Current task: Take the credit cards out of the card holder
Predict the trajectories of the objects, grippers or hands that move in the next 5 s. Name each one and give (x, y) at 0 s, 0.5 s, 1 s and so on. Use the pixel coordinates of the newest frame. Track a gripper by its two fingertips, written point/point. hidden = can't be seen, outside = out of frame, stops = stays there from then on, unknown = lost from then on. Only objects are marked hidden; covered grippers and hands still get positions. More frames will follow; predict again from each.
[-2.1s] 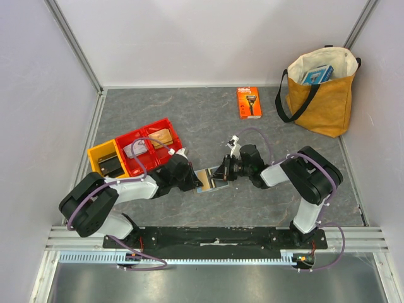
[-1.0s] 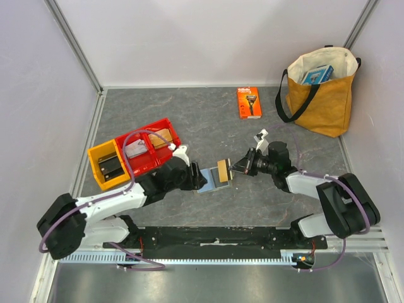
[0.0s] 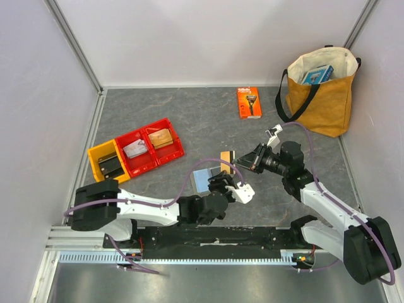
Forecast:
gold credit card: (228, 162) (230, 164) (213, 157) (186, 150) (164, 135) (160, 134) (161, 135) (160, 135) (160, 137) hidden hidden
robot's left gripper: (226, 171)/(233, 180) (229, 170)/(229, 170) (203, 162)/(203, 162) (176, 153)/(176, 153) (154, 131)/(154, 131) (156, 134)/(156, 134) (155, 134)/(155, 134) (152, 134)/(153, 133) (142, 126)/(151, 121) (183, 153)/(197, 153) (195, 175)/(203, 175)
robot's right gripper: (234, 161)/(234, 161) (235, 160)/(236, 160) (236, 152)/(245, 150) (236, 160)/(246, 155) (237, 164)/(246, 157) (237, 165)/(246, 157) (237, 165)/(246, 157) (237, 166)/(246, 158) (235, 168)/(245, 162) (220, 170)/(229, 167) (219, 172)/(226, 170)

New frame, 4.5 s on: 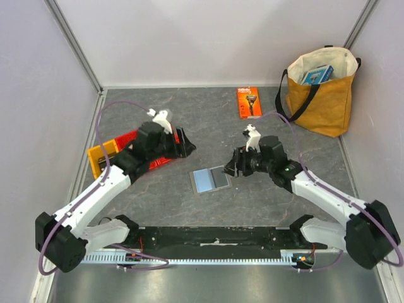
robot's left gripper: (181, 147)/(194, 146) (194, 174)/(203, 174) (195, 185)/(201, 184) (196, 185)/(201, 184) (197, 185)/(201, 185) (196, 186)/(201, 186) (204, 179)/(207, 178) (203, 182)/(206, 182) stops
robot's right gripper: (222, 170)/(232, 167) (218, 171)/(226, 170) (222, 174)/(227, 173) (223, 174)/(226, 174) (220, 173)/(226, 172) (221, 174)/(229, 172) (223, 175)/(228, 174) stops

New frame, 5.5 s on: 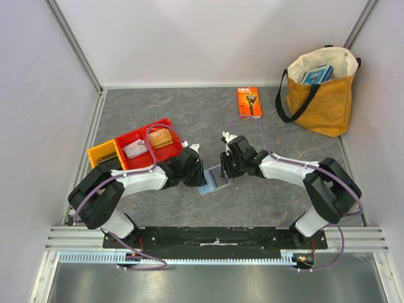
black credit card: (220, 176) (220, 176) (220, 176) (220, 176) (218, 175) (213, 177) (206, 180) stops
robot's left gripper: (203, 183)/(206, 183) (203, 183)/(206, 183) (203, 183)/(206, 183) (203, 183)/(206, 183) (203, 183)/(206, 183) (203, 183)/(206, 183) (193, 180)/(196, 180) (196, 179)/(198, 179) (201, 181)/(201, 181) stops
robot's right gripper: (222, 175)/(227, 174) (222, 176)/(226, 174) (222, 176)/(227, 174) (222, 176)/(227, 175) (221, 175)/(224, 174) (214, 174)/(216, 173) (203, 183)/(207, 181) (209, 173)/(213, 172) (212, 175)/(215, 175) (212, 179)/(213, 179) (211, 178)/(212, 178)

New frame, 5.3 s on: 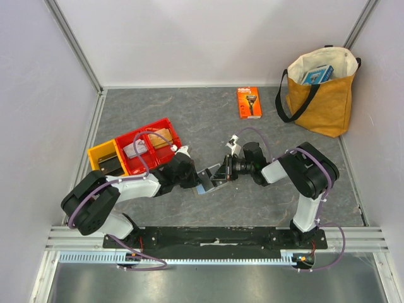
black credit card: (208, 179) (216, 172) (221, 168) (220, 169) (216, 180) (213, 186) (208, 183) (171, 164) (133, 156) (107, 154) (109, 163)
robot's left gripper: (201, 181)/(201, 181) (200, 181)/(200, 181) (194, 175)/(202, 174) (196, 163)/(206, 167) (210, 162)/(215, 171) (211, 177)/(212, 184) (209, 178)/(209, 178) (161, 155)/(161, 155) (115, 155)/(115, 155) (101, 147)/(101, 147) (106, 156)/(106, 156)
robot's right gripper: (211, 178)/(211, 178) (220, 173)/(220, 173) (227, 162)/(227, 162) (226, 169)/(226, 169) (218, 181)/(218, 181) (218, 182)/(218, 182) (217, 182)/(218, 180) (217, 175)/(225, 162) (212, 187)/(221, 170) (212, 194)/(221, 175) (212, 194)/(221, 175)

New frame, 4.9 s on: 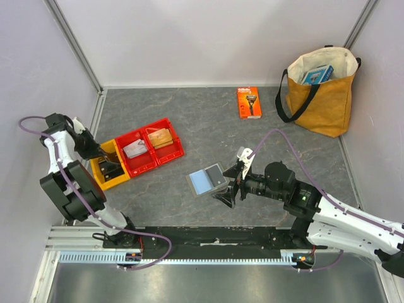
robot's left gripper: (106, 154)/(106, 154) (101, 156)/(104, 154) (94, 156)/(104, 148) (145, 153)/(160, 148) (187, 175)/(197, 174) (199, 180)/(204, 180) (200, 185)/(201, 185) stops
robot's right gripper: (212, 193)/(222, 174) (211, 194)/(221, 175) (212, 192)/(223, 175) (214, 182)/(229, 172) (216, 175)/(225, 171) (219, 175)/(226, 172) (219, 174)/(224, 172) (219, 173)/(223, 172) (219, 176)/(221, 175) (214, 175)/(216, 174) (207, 178)/(210, 177)

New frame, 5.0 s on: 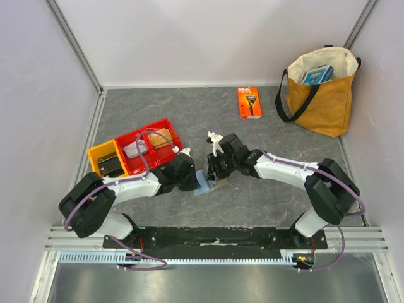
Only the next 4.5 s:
black credit card: (210, 175) (204, 178) (200, 181) (201, 181) (201, 181) (208, 178) (215, 171) (218, 163) (221, 162) (224, 165)
robot's left gripper: (199, 186)/(199, 186) (193, 187)/(193, 187) (192, 182)/(192, 182) (196, 181)/(196, 181) (195, 184)/(195, 184) (195, 183)/(195, 183) (191, 178)/(200, 178) (209, 167)/(223, 184) (220, 164)/(227, 175) (226, 165)/(226, 165)
robot's right gripper: (207, 178)/(210, 177) (200, 180)/(204, 178) (203, 177)/(207, 175) (205, 176)/(208, 176) (205, 178)/(205, 178) (212, 175)/(212, 175) (219, 167)/(219, 167) (223, 159)/(223, 159) (226, 160)/(226, 160) (228, 158)/(230, 160)

